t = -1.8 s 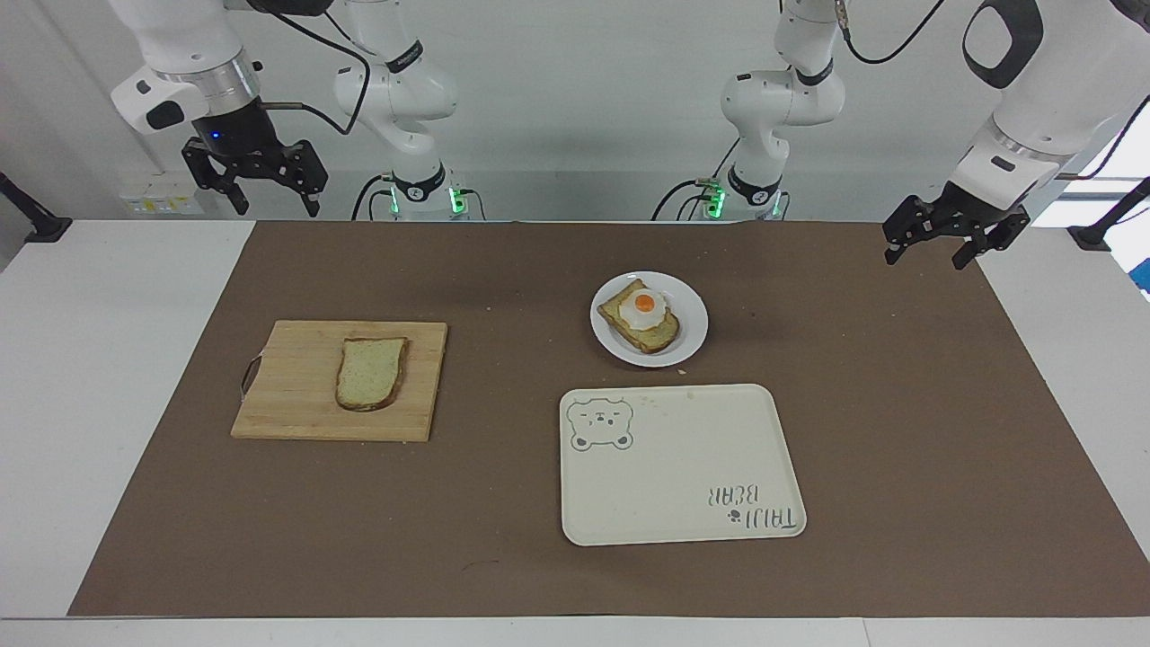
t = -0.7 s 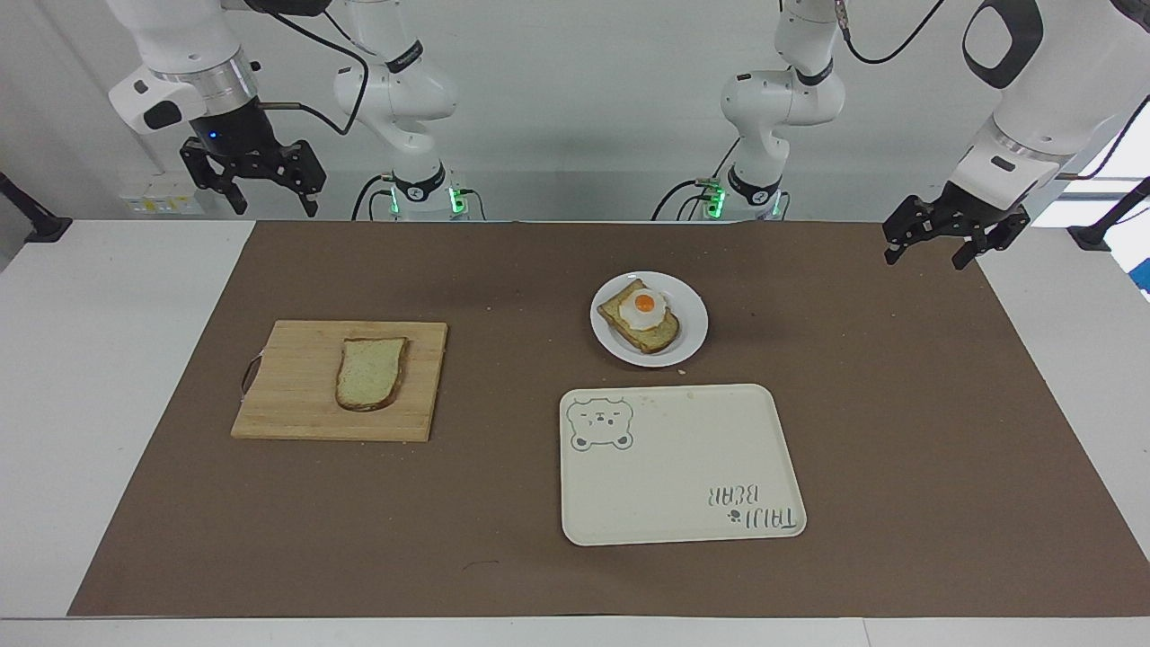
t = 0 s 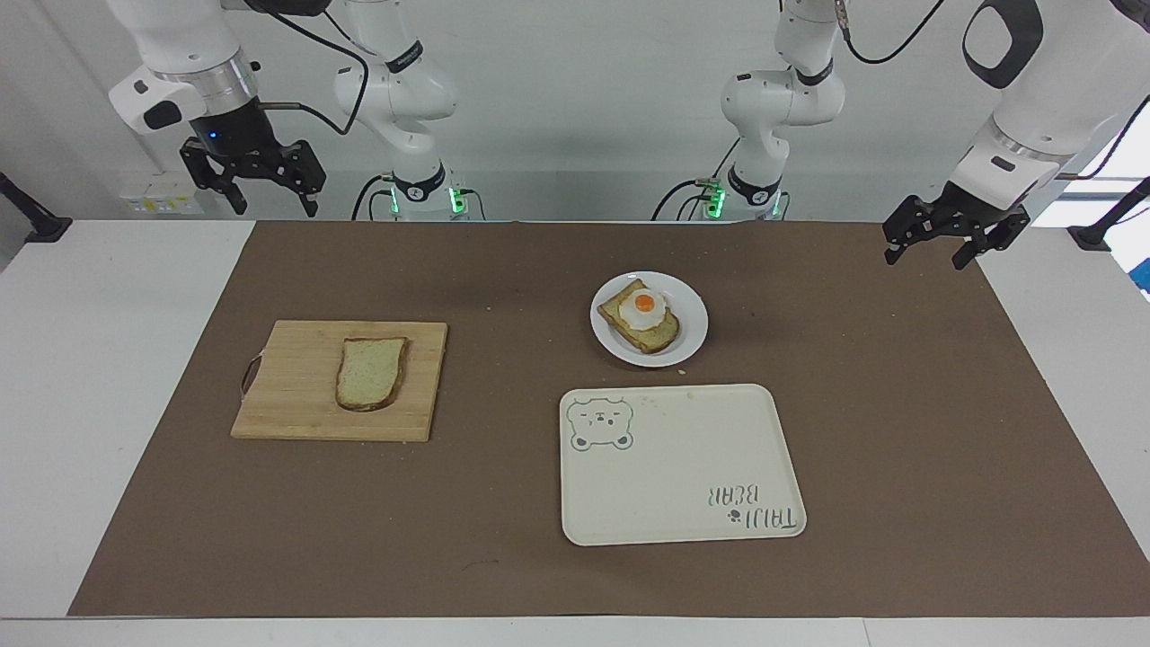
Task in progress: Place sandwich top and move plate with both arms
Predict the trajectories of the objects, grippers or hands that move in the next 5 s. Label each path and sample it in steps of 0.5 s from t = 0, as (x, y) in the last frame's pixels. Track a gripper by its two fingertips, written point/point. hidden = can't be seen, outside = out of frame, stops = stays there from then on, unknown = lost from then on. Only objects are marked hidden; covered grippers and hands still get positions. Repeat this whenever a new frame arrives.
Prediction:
robot's right gripper: (244, 209)/(310, 212) (244, 209)/(310, 212) (244, 209)/(310, 212) (241, 209)/(307, 212) (245, 222)/(310, 222) (256, 294)/(316, 288) (284, 356)/(338, 350) (304, 371)/(354, 365) (323, 378)/(363, 372) (340, 378)/(346, 378) (343, 379)/(344, 379)

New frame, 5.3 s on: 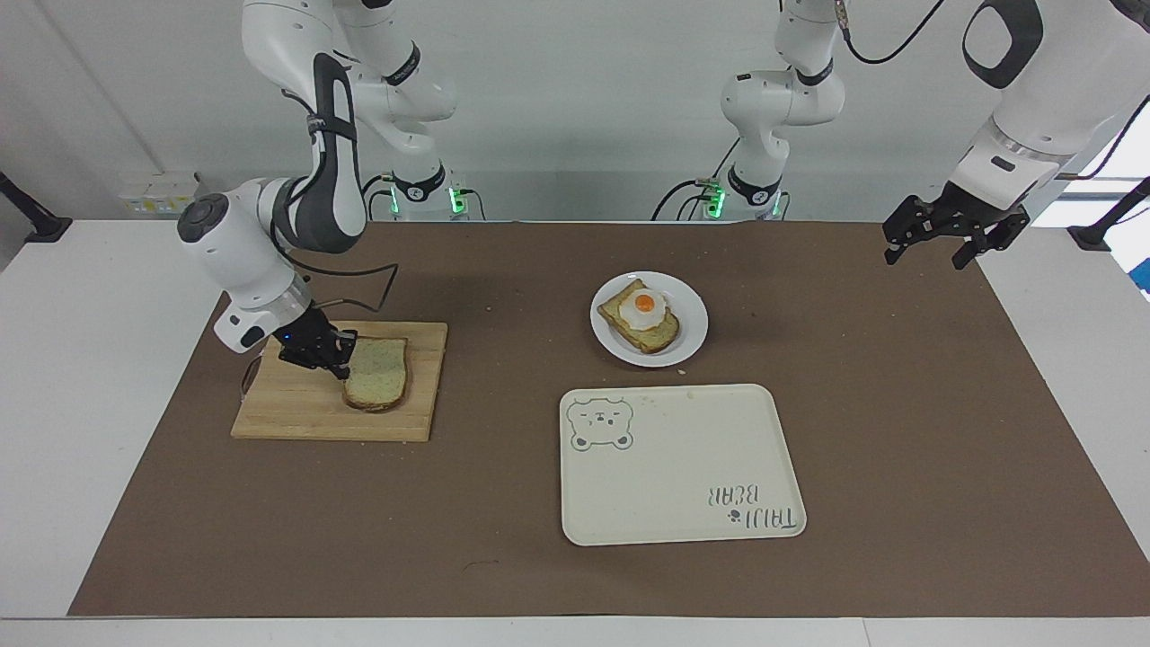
plain bread slice: (374, 374) (403, 346) (478, 324) (504, 317) (600, 295) (653, 304) (656, 314) stops
robot's left gripper: (893, 259)/(957, 263) (893, 259)/(957, 263) (893, 259)/(957, 263) (893, 259)/(957, 263) (893, 259)/(957, 263) (893, 259)/(957, 263) (893, 259)/(957, 263) (893, 259)/(957, 263) (893, 259)/(957, 263) (893, 259)/(957, 263) (865, 245)/(923, 253)
robot's right gripper: (343, 373)/(344, 373) (364, 338)/(366, 337) (461, 315)/(463, 315) (542, 287)/(544, 286) (604, 286)/(606, 286) (639, 299)/(641, 299) (634, 310)/(635, 309) (608, 327)/(630, 321) (517, 347)/(567, 335) (428, 345)/(483, 339) (366, 295)/(427, 293)

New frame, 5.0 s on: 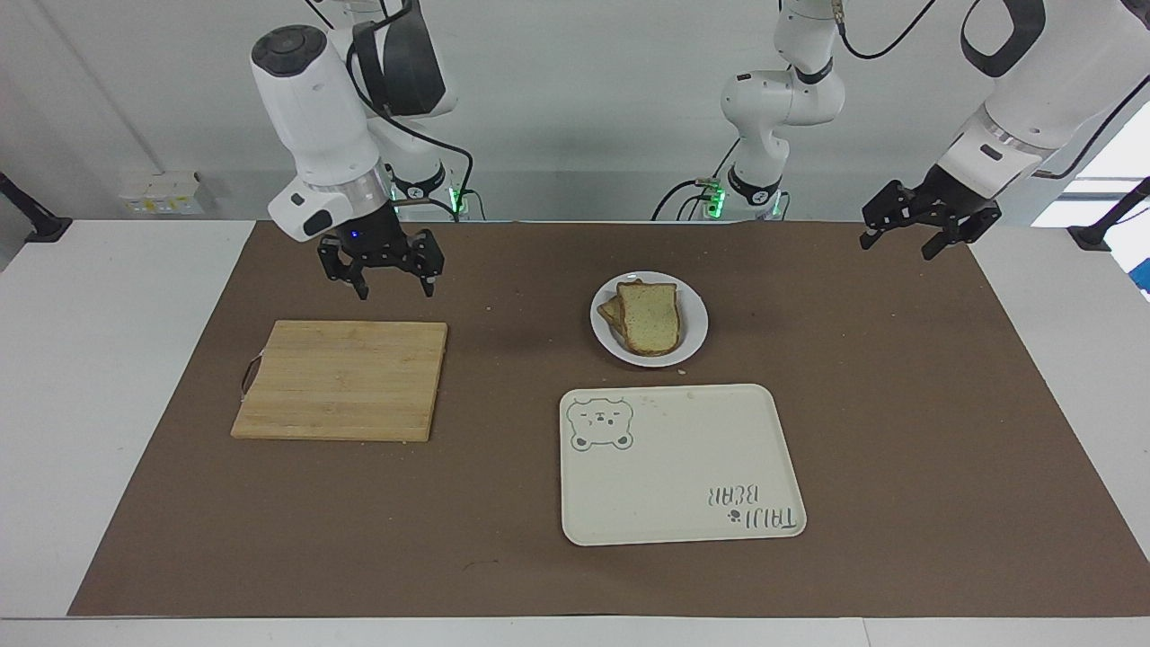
plain bread slice: (649, 316) (649, 316) (649, 316) (649, 316) (649, 316) (647, 315) (667, 334) (697, 352) (708, 408) (688, 440) (676, 457)
white round plate: (649, 318) (649, 318) (649, 318) (649, 318) (649, 318) (647, 318) (671, 334) (699, 352) (709, 408) (689, 439) (676, 455)
toast with fried egg: (640, 316) (640, 316) (640, 316) (640, 316) (640, 316) (638, 315) (659, 330) (686, 349) (696, 403) (677, 433) (665, 448)
robot's left gripper: (868, 245)/(926, 254) (788, 261)/(831, 279) (728, 292)/(762, 310) (697, 303)/(724, 316) (683, 311)/(704, 319) (683, 320)/(686, 322) (717, 328)/(720, 329) (758, 371)/(760, 372) (743, 418)/(745, 419) (726, 441)/(734, 444) (775, 438)/(804, 444)
robot's right gripper: (368, 297)/(428, 294) (312, 249)/(374, 249) (252, 217)/(314, 222) (242, 218)/(307, 222) (243, 218)/(307, 222) (247, 219)/(312, 222) (243, 213)/(307, 214) stops

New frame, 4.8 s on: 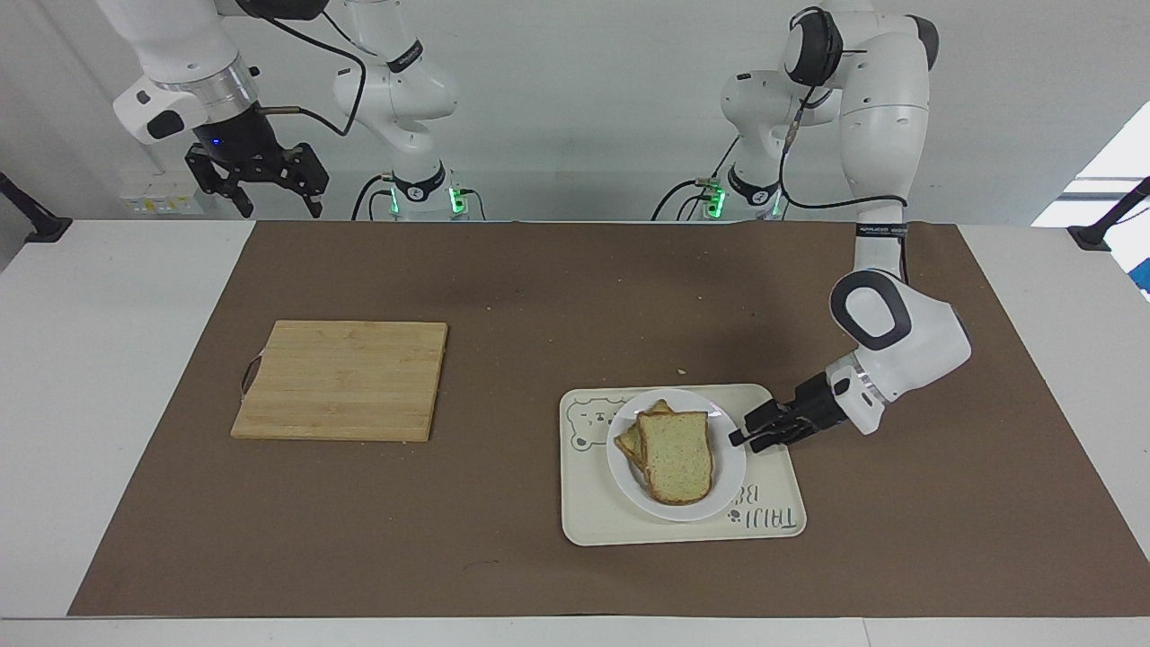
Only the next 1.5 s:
robot's left gripper: (742, 444)/(763, 450) (827, 428)/(862, 430) (884, 375)/(938, 374) (881, 284)/(944, 285)

